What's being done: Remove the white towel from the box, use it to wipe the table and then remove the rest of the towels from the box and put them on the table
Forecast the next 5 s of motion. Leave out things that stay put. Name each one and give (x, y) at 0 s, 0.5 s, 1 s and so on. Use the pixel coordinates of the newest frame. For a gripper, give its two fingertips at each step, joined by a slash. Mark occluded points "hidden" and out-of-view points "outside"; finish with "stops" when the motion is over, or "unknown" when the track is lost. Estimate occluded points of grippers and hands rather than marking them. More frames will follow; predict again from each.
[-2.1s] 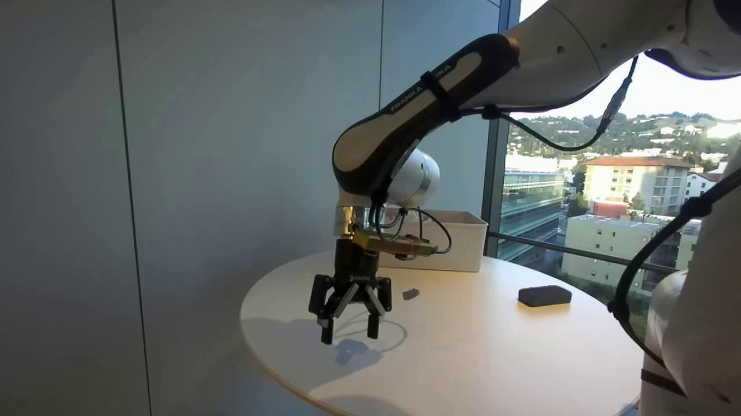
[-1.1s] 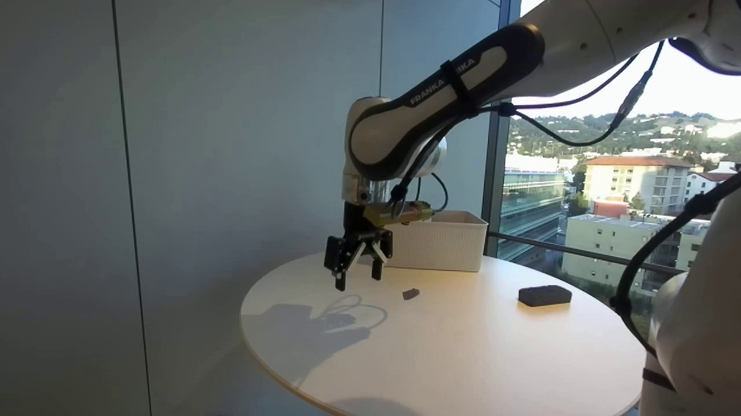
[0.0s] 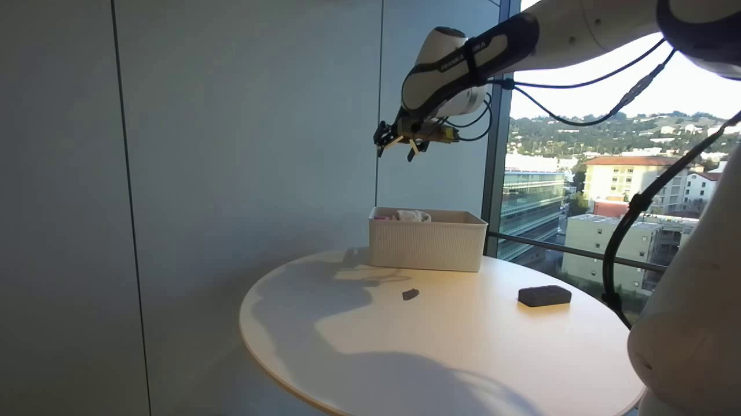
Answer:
white towel: (412, 224) (412, 224) (412, 224) (412, 224) (412, 224) (412, 224) (412, 224) (413, 225) (416, 226) (421, 215) (431, 184)
gripper: (408, 159)/(380, 155) (418, 173)/(392, 173) (437, 194)/(412, 195) (432, 203)/(408, 204) (436, 200)/(412, 200) (431, 195)/(408, 192) (430, 212)/(408, 211) (425, 222)/(411, 222) (420, 223)/(417, 223) (422, 198)/(419, 198) (434, 153)/(431, 152)

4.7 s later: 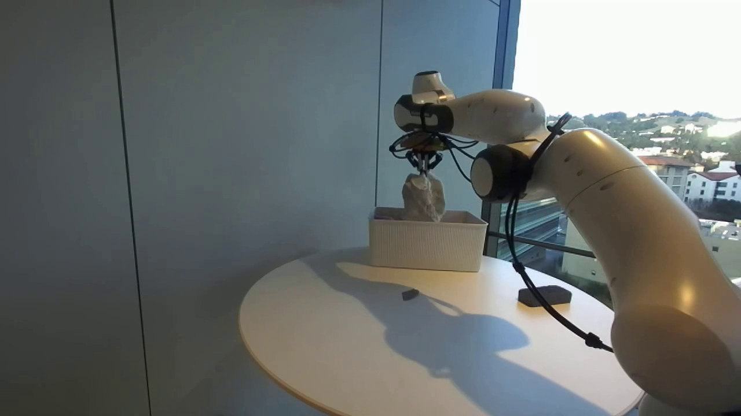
white towel: (424, 205) (436, 169) (434, 171) (413, 206) (422, 230) (436, 236) (440, 241) (426, 266) (417, 283) stops
gripper: (426, 177)/(423, 177) (439, 132)/(436, 132) (433, 133)/(430, 134) (410, 185)/(407, 186) (423, 233)/(420, 234) (432, 224)/(431, 225) (434, 225)/(433, 226) (408, 262)/(408, 263) (405, 269)/(404, 272) (405, 269)/(404, 272) (409, 245)/(406, 253)

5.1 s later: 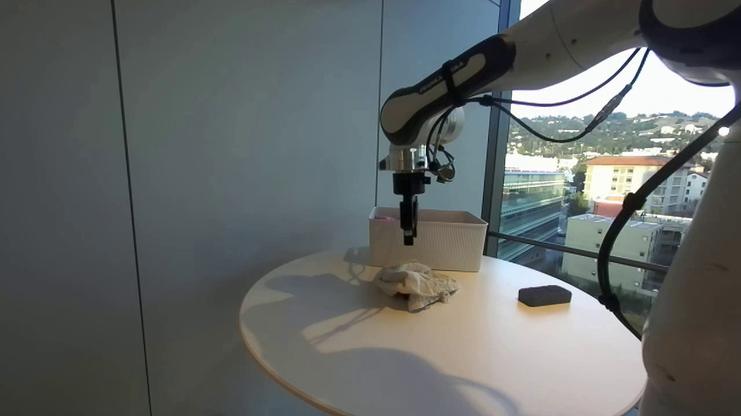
white towel: (416, 285) (416, 285) (414, 287) (414, 287) (420, 282) (425, 276) (427, 274) (415, 284) (405, 291) (407, 283) (408, 278)
gripper: (412, 238)/(409, 246) (428, 252)/(430, 257) (410, 280)/(412, 290) (403, 298)/(405, 303) (404, 315)/(407, 316) (405, 289)/(406, 291) (430, 278)/(429, 279) (409, 302)/(410, 303) (406, 298)/(407, 299) (408, 272)/(408, 273) (406, 286)/(406, 287)

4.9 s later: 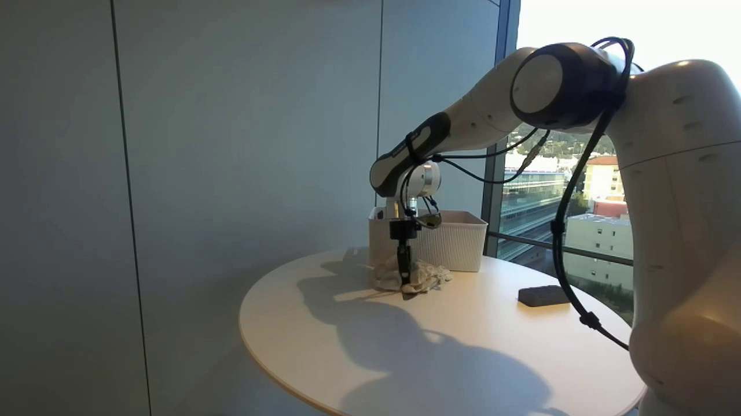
white towel: (409, 276) (401, 286) (385, 283) (343, 275) (322, 284) stops
gripper: (407, 284)/(407, 285) (403, 295)/(405, 295) (390, 287)/(393, 288) (330, 267)/(333, 271) (320, 280)/(324, 287) (321, 284)/(331, 297) (314, 272)/(325, 289) (307, 190)/(316, 211) (357, 136)/(358, 157) (401, 140)/(394, 158) (413, 172)/(400, 188)

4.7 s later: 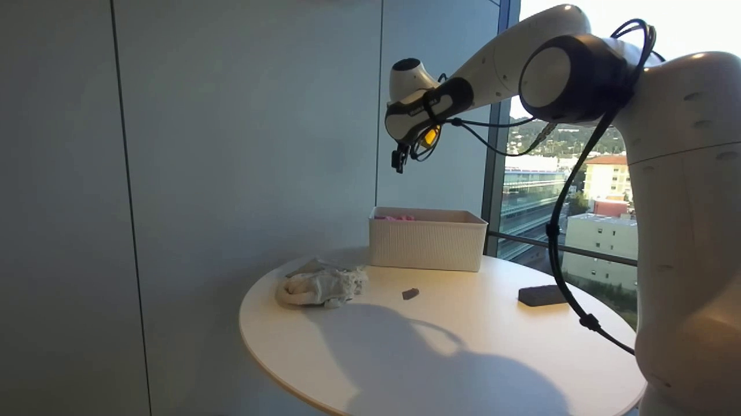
gripper: (410, 154)/(400, 171) (409, 186)/(393, 200) (405, 211)/(387, 222) (400, 225)/(382, 235) (389, 221)/(381, 226) (380, 229)/(379, 230) (372, 186)/(370, 187) (378, 155)/(371, 161) (379, 166)/(367, 174) (390, 202)/(370, 209) (405, 223)/(384, 229)

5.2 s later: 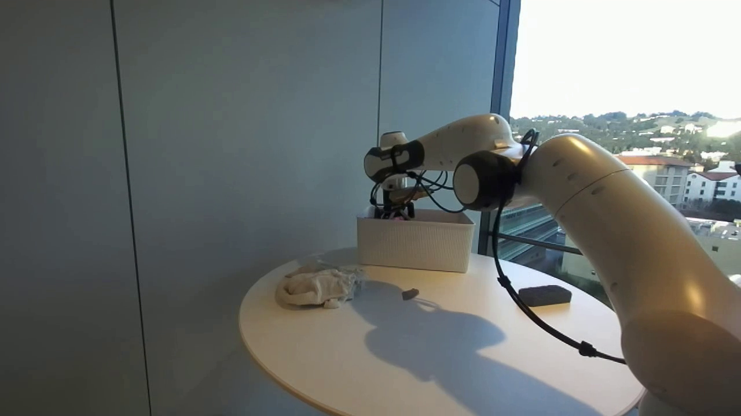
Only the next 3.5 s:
magenta towel: (388, 231) hidden hidden (384, 232) (382, 229) (382, 220) (386, 206) (389, 188)
pale peach towel: hidden hidden hidden hidden hidden (413, 230) (418, 208) (415, 186)
gripper: (406, 230)/(386, 236) (406, 245)/(387, 252) (407, 251)/(399, 254) (407, 250)/(404, 251) (408, 240)/(404, 241) (409, 209)/(405, 211) (415, 177)/(412, 178) (416, 151)/(413, 152)

